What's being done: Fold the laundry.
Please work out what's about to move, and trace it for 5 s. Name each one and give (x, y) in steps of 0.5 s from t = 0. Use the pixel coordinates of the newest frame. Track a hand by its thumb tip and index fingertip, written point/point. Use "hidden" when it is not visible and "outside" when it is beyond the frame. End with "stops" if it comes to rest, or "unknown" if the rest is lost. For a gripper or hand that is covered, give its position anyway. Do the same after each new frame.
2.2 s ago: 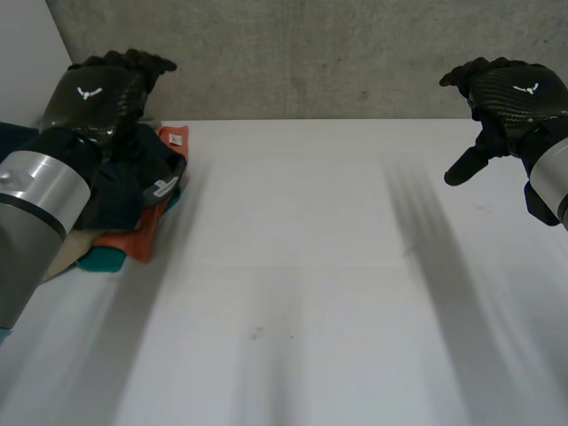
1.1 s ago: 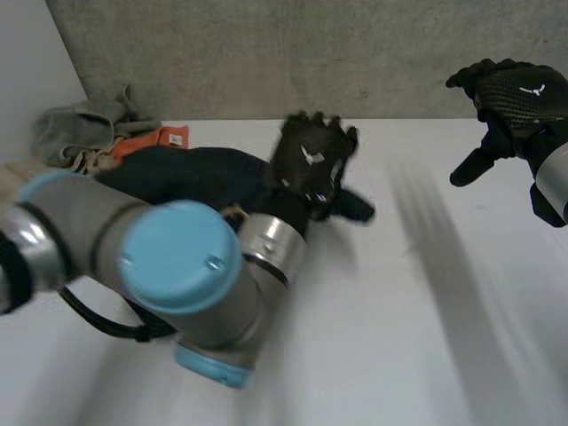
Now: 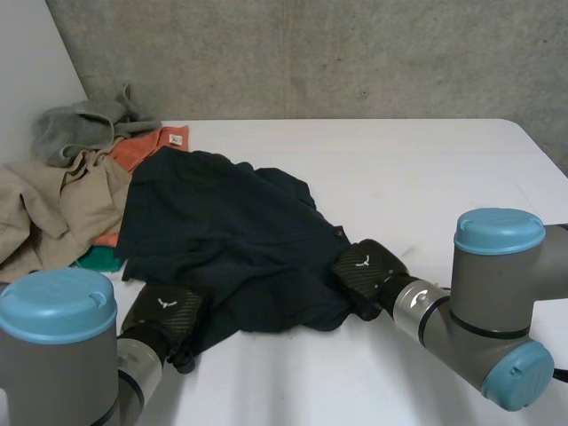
dark navy shorts: (233, 248) (237, 250) (241, 252) (245, 253) (246, 254) (261, 246) (290, 168) (315, 71) (316, 173) (320, 271) (316, 284)
left robot hand: (188, 362)/(206, 311) (187, 360)/(205, 311) (185, 358)/(205, 311) (188, 364)/(211, 316) (193, 369)/(218, 321) (171, 313)/(193, 264) outside outside (193, 184)/(212, 138) (195, 320)/(226, 261) (200, 255)/(230, 188)
right robot hand: (362, 312)/(337, 273) (373, 301)/(348, 260) (384, 289)/(359, 246) (390, 287)/(365, 244) (390, 297)/(364, 254) (418, 281)/(390, 241) outside outside (434, 184)/(409, 143) (445, 333)/(412, 295) (453, 329)/(417, 287)

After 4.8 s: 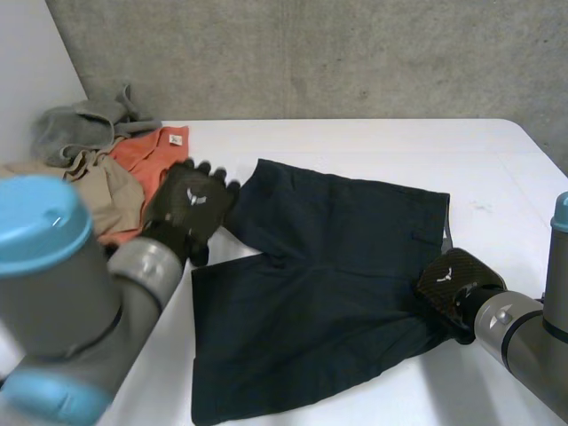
dark navy shorts: (315, 284) (316, 284) (317, 284) (316, 284) (313, 285) (314, 280) (319, 271) (327, 264) (342, 250) (342, 221) (342, 222)
left robot hand: (201, 261)/(235, 185) (198, 246)/(222, 192) (206, 239)/(224, 196) (221, 242)/(240, 198) (207, 243)/(225, 205) (207, 301)/(231, 249) (235, 409)/(259, 363) (236, 368)/(260, 321) (251, 245)/(270, 206) (257, 170)/(271, 131) (245, 211)/(267, 151)
right robot hand: (453, 333)/(418, 291) (453, 323)/(416, 281) (451, 320)/(414, 277) (448, 323)/(412, 282) (443, 316)/(409, 273) (432, 292)/(407, 249) (436, 288)/(417, 244) (440, 287)/(421, 246) (442, 252)/(425, 216) (420, 183)/(408, 144) (441, 221)/(430, 183)

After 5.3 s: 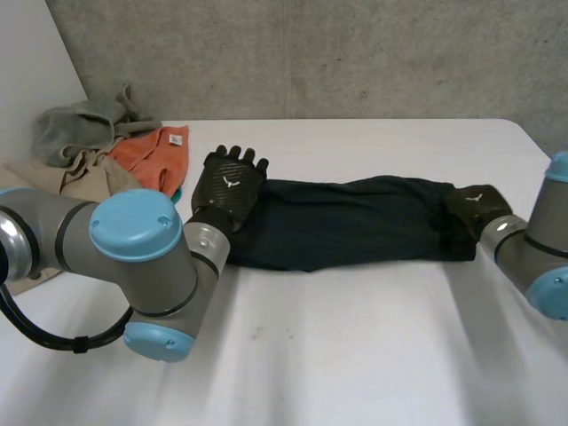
dark navy shorts: (342, 224) (367, 222) (390, 229) (399, 233) (389, 234) (354, 240) (342, 242) (340, 242) (338, 242) (334, 242) (333, 233)
left robot hand: (238, 236)/(264, 162) (220, 226)/(238, 145) (229, 211)/(246, 125) (239, 213)/(256, 127) (235, 218)/(253, 131) (223, 209)/(239, 121) (296, 222)/(319, 150) (310, 242)/(352, 165) (303, 261)/(366, 173) (302, 272)/(370, 183) (300, 274)/(369, 185)
right robot hand: (454, 244)/(444, 206) (336, 268)/(319, 240) (414, 236)/(388, 199) (502, 233)/(480, 193) (471, 219)/(453, 186) (328, 263)/(302, 234) (368, 241)/(340, 181) (394, 253)/(371, 184) (401, 282)/(384, 212) (389, 267)/(376, 214) (384, 238)/(371, 199)

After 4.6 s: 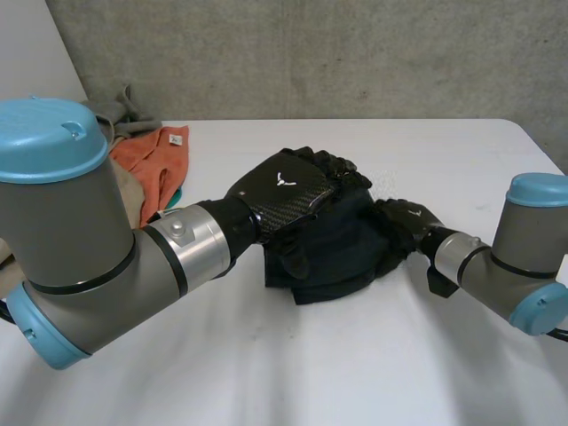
dark navy shorts: (333, 241) (333, 231) (405, 212) (477, 193) (520, 182) stops
khaki shorts: (59, 218) (59, 218) (59, 218) (59, 218) (59, 218) (59, 218) (83, 182) (144, 197) (214, 228) (283, 258) (253, 209)
grey towel: (91, 128) (91, 128) (91, 128) (91, 128) (91, 128) (91, 128) hidden hidden hidden (154, 127) hidden
left robot hand: (302, 274)/(370, 185) (299, 273)/(369, 185) (299, 275)/(369, 186) (299, 276)/(368, 188) (280, 244)/(342, 151) (86, 210)/(111, 140) (100, 130)/(111, 82) (135, 169)/(145, 126) (161, 241)/(172, 201) (186, 314)/(198, 276) (202, 98)/(218, 35)
right robot hand: (386, 262)/(373, 213) (383, 233)/(371, 195) outside outside outside (404, 216)/(359, 144) (424, 236)/(388, 162) (425, 256)/(388, 181) (420, 274)/(378, 201) (415, 293)/(369, 220) (422, 288)/(382, 212)

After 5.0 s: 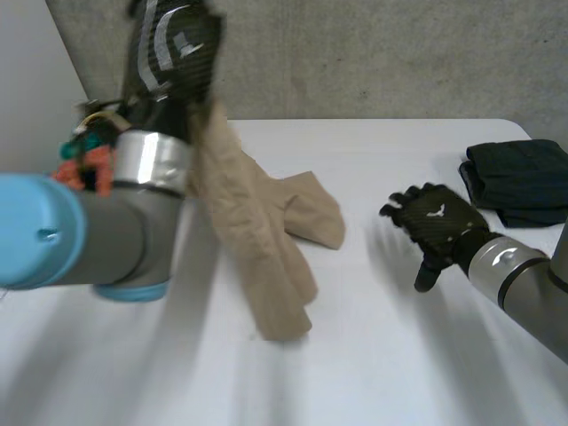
khaki shorts: (253, 209) (324, 248) (324, 248) (324, 246) (324, 243) (320, 225) (314, 198) (308, 187) (302, 199) (300, 213) (318, 240)
left robot hand: (202, 98)/(218, 35) (359, 246)/(424, 161) (267, 364)/(298, 284) (245, 324)/(274, 253) (222, 284)/(249, 221) (217, 251)/(242, 195) (223, 222)/(246, 173) (226, 202)/(248, 156) (223, 196)/(247, 146) (217, 212)/(245, 160) (206, 305)/(239, 256)
right robot hand: (422, 288)/(382, 212) (485, 231)/(468, 154) (446, 288)/(389, 231) (456, 278)/(409, 231) (466, 268)/(429, 231) (453, 245)/(422, 211) (424, 215)/(399, 179) (403, 215)/(381, 174) (395, 260)/(372, 209) (397, 292)/(372, 238) (436, 289)/(404, 252)

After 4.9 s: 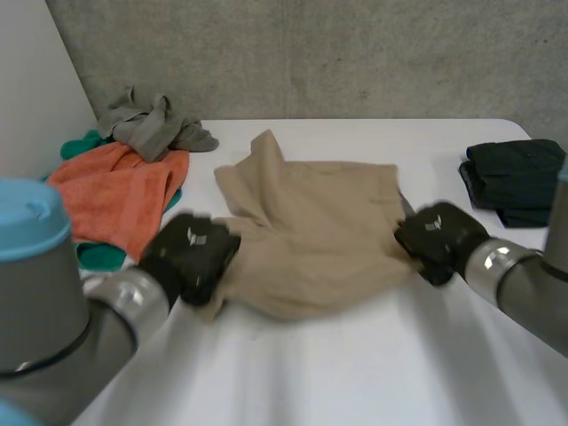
khaki shorts: (311, 233) (346, 271) (346, 175) (328, 75) (344, 224) (353, 253) (359, 255) (364, 251) (343, 281) (327, 304) (327, 303)
left robot hand: (204, 297)/(236, 248) (213, 335)/(252, 286) (232, 126)/(255, 74) (213, 67)/(233, 13) (200, 306)/(240, 254) (196, 328)/(243, 251) (212, 338)/(249, 274) (217, 334)/(250, 283) (214, 384)/(242, 340) (223, 356)/(251, 314) (251, 229)/(285, 188)
right robot hand: (428, 275)/(399, 238) (470, 343)/(427, 307) (459, 150)/(433, 112) (451, 73)/(430, 22) (438, 296)/(403, 262) (456, 325)/(413, 282) (454, 310)/(415, 263) (458, 299)/(423, 252) (468, 345)/(426, 298) (473, 376)/(426, 330) (470, 369)/(423, 323)

